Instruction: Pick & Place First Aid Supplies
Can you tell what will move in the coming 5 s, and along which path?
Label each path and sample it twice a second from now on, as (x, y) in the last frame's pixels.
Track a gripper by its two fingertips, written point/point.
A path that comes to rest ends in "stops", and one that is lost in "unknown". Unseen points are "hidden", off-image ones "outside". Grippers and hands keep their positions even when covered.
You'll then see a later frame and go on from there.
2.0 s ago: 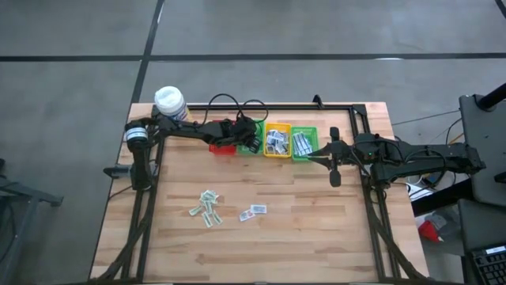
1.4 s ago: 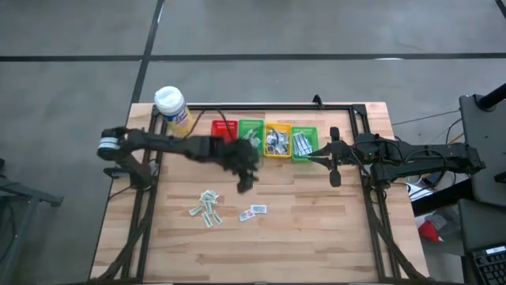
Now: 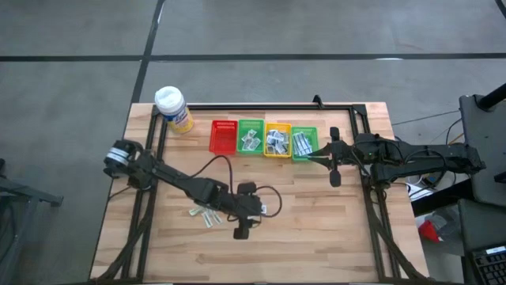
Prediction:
robot's left gripper: (262, 209)/(261, 219) (267, 212)/(266, 222) (266, 207)/(265, 217) (265, 205)/(265, 214) (261, 203)/(262, 212) (263, 206)/(263, 210) (268, 205)/(268, 205) (274, 204)/(274, 204) (283, 201)/(283, 201) (282, 190)/(282, 190) (271, 159)/(271, 159)

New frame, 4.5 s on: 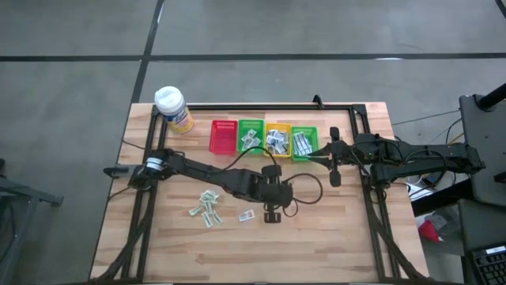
robot's left gripper: (282, 190)/(282, 190) (271, 159)/(271, 159) (263, 133)/(263, 133) (254, 123)/(254, 123) (249, 127)/(249, 127) (252, 128)/(252, 128) (250, 134)/(250, 134) (250, 132)/(252, 134) (247, 128)/(254, 133) (252, 147)/(255, 156) (251, 195)/(250, 205)

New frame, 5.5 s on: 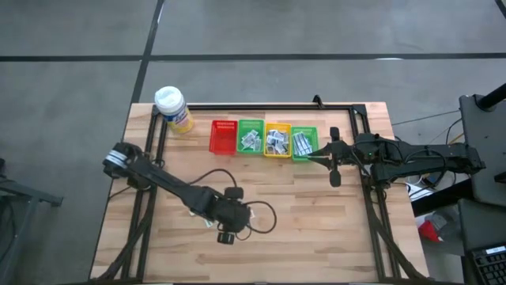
white and blue packet: (247, 215) (247, 215) (247, 215) (247, 215) (247, 215) hidden hidden hidden hidden (268, 214) (281, 177)
robot's left gripper: (243, 212)/(242, 222) (240, 212)/(239, 221) (244, 205)/(244, 215) (243, 205)/(243, 215) (243, 207)/(244, 216) (242, 208)/(244, 216) (244, 213)/(244, 214) (245, 213)/(245, 213) (253, 214)/(253, 214) (273, 217)/(273, 217) (277, 163)/(277, 163)

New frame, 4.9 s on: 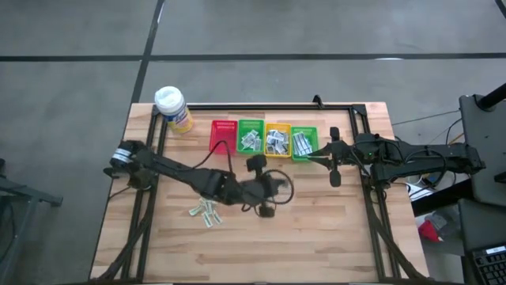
white and blue packet: (283, 188) (275, 137) hidden hidden hidden hidden hidden (253, 141) stops
robot's left gripper: (280, 173)/(280, 173) (260, 130)/(260, 130) (243, 112)/(243, 112) (244, 130)/(244, 130) (248, 136)/(248, 136) (248, 136)/(248, 136) (247, 137)/(251, 139) (239, 153)/(243, 157) (231, 185)/(232, 191) (224, 205)/(222, 211) (224, 211)/(222, 217)

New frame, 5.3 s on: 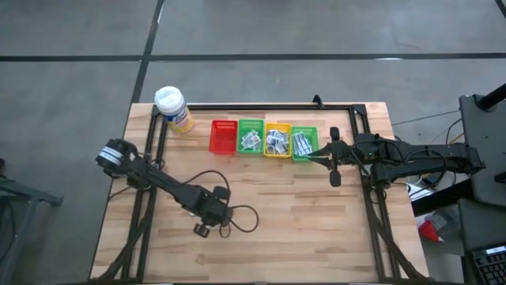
robot's left gripper: (223, 212)/(220, 218) (223, 216)/(221, 220) (226, 220)/(226, 220) (235, 222)/(235, 222) (244, 208)/(244, 208) (243, 157)/(243, 157) (226, 118)/(226, 118) (223, 122)/(223, 122) (222, 134)/(222, 134) stops

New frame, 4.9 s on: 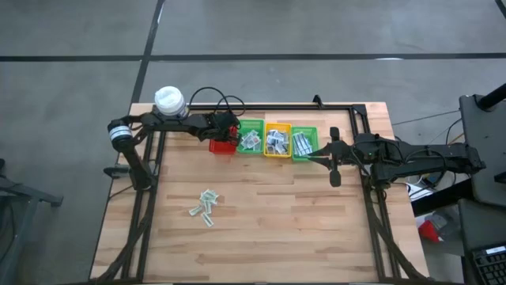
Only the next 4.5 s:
robot's left gripper: (225, 133)/(226, 133) (223, 131)/(229, 134) (228, 126)/(234, 129) (232, 139)/(236, 143) (221, 171)/(225, 176) (205, 190)/(209, 196) (194, 202)/(199, 207) (192, 204)/(198, 209) (192, 207)/(198, 212) (192, 210)/(196, 213)

